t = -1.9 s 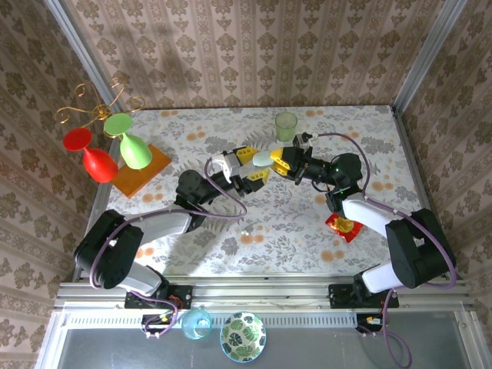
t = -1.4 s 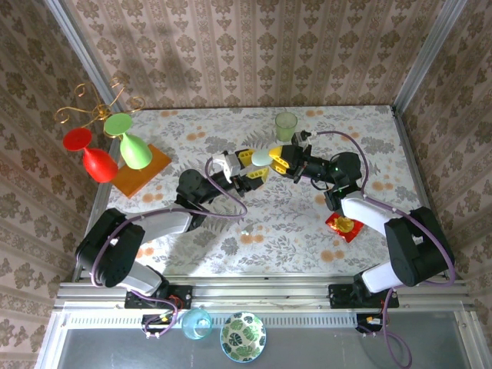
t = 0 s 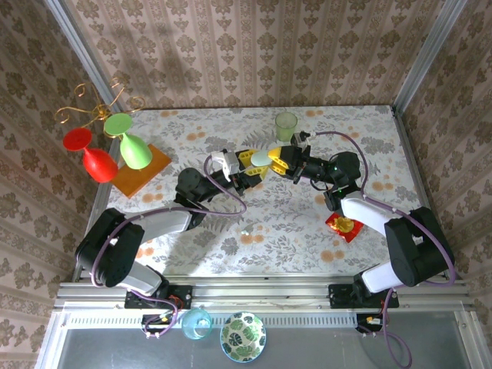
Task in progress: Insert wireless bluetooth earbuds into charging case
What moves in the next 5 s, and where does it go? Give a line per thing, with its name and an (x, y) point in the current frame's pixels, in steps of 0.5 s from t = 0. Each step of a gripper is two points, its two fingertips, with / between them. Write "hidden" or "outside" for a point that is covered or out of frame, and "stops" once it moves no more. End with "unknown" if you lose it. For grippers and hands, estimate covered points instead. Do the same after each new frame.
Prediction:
mint green charging case: (261, 158) (258, 167) (256, 177) (254, 181) (254, 183) (254, 182) (255, 182) (256, 181) (252, 177) (242, 169) (231, 159)
robot's left gripper: (264, 157)/(268, 167) (259, 161)/(262, 171) (259, 178)/(259, 189) (257, 182)/(257, 192) (257, 186)/(257, 196) (257, 186)/(256, 196) (257, 185)/(257, 195) (258, 184)/(257, 195) (258, 184)/(257, 194) (245, 174)/(246, 184) (232, 160)/(236, 168)
robot's right gripper: (270, 152)/(268, 156) (272, 158)/(277, 157) (260, 192)/(269, 170) (260, 186)/(267, 170) (263, 174)/(270, 162) (262, 175)/(264, 170) (262, 173)/(263, 172) (262, 171)/(263, 171) (262, 178)/(270, 162) (272, 185)/(285, 170) (260, 219)/(270, 212)

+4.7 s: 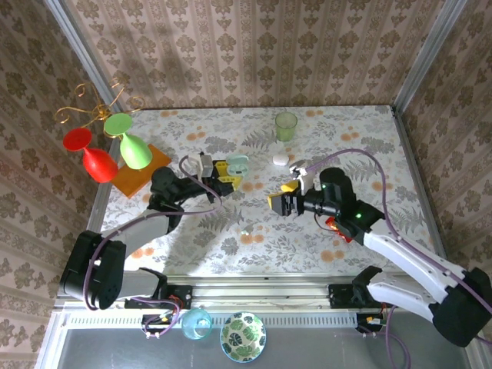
mint green charging case: (238, 165) (227, 155) (224, 154) (224, 154) (224, 154) (224, 155) (224, 155) (224, 155) (224, 155) (228, 157) (238, 166)
robot's left gripper: (239, 168)/(242, 177) (229, 157)/(233, 165) (225, 157)/(230, 165) (225, 158)/(230, 166) (225, 158)/(230, 166) (225, 158)/(230, 166) (225, 158)/(230, 166) (226, 158)/(230, 166) (226, 158)/(231, 166) (228, 160)/(233, 168) (242, 169)/(246, 177)
robot's right gripper: (269, 195)/(282, 185) (252, 226)/(260, 219) (236, 223)/(242, 216) (238, 233)/(243, 226) (243, 235)/(246, 231) (243, 235)/(246, 230) (243, 234)/(245, 232) (258, 212)/(261, 210) (285, 190)/(289, 190) (287, 187)/(291, 187) (264, 166)/(268, 165)

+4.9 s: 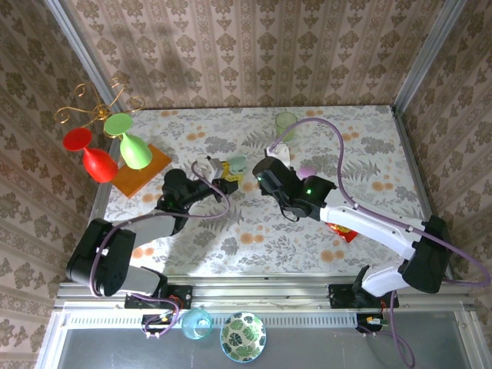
mint green charging case: (237, 165) (245, 170) hidden hidden hidden (229, 161) (227, 163) (230, 168) stops
robot's left gripper: (239, 167)/(244, 175) (245, 170)/(250, 178) (245, 169)/(250, 178) (245, 170)/(250, 178) (244, 169)/(249, 177) (231, 163)/(236, 171) (227, 164)/(233, 173) (231, 169)/(236, 178) stops
robot's right gripper: (269, 169)/(273, 169) (248, 161)/(251, 160) (243, 166)/(246, 165) (240, 167)/(245, 166) (242, 167)/(253, 165) (270, 165)/(283, 164) (236, 180)/(248, 178) (222, 180)/(232, 177) (230, 187)/(236, 185) (234, 189)/(237, 188) (239, 190)/(240, 190)

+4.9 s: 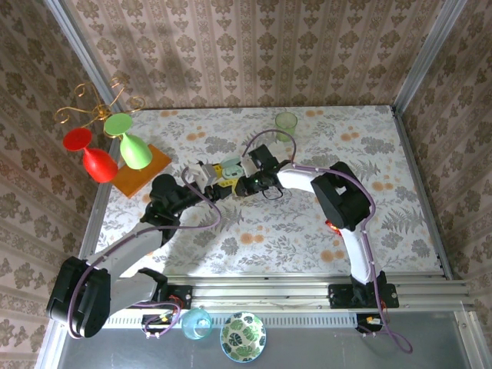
mint green charging case: (232, 168) (234, 168) (235, 168) (238, 169) (239, 170) (240, 169) (240, 169) (241, 170) (242, 171) (240, 166) (240, 165)
mint green earbud: hidden hidden (256, 177) (248, 172) (244, 169) (243, 171) (243, 172) hidden hidden hidden hidden
robot's left gripper: (232, 169)/(237, 178) (232, 169)/(237, 177) (235, 170)/(240, 177) (239, 173)/(243, 181) (240, 173)/(244, 180) (239, 172)/(244, 180) (240, 172)/(244, 180) (244, 175)/(247, 184) (242, 170)/(247, 179) (240, 165)/(245, 173) (241, 164)/(246, 172)
robot's right gripper: (236, 189)/(237, 189) (254, 190)/(256, 189) (261, 171)/(263, 170) (250, 163)/(252, 162) (246, 165)/(248, 163) (246, 167)/(248, 165) (246, 164)/(257, 156) (245, 155)/(258, 149) (251, 164)/(266, 159) (249, 158)/(255, 164) (243, 160)/(244, 164)

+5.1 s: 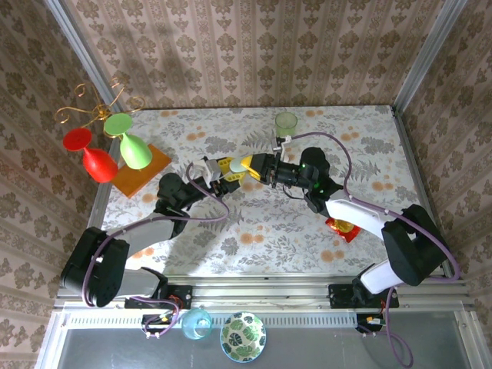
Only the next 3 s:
mint green charging case: (240, 165) (252, 175) (265, 186) (278, 197) stops
robot's left gripper: (241, 163)/(245, 172) (233, 165)/(246, 187) (237, 184)/(247, 212) (238, 185)/(248, 213) (192, 172)/(216, 188) (155, 179)/(183, 183) (152, 172)/(179, 175)
robot's right gripper: (244, 160)/(244, 163) (262, 166)/(264, 169) (275, 184)/(278, 187) (279, 189)/(285, 193) (288, 170)/(312, 173) (335, 163)/(363, 166) (331, 169)/(358, 170)

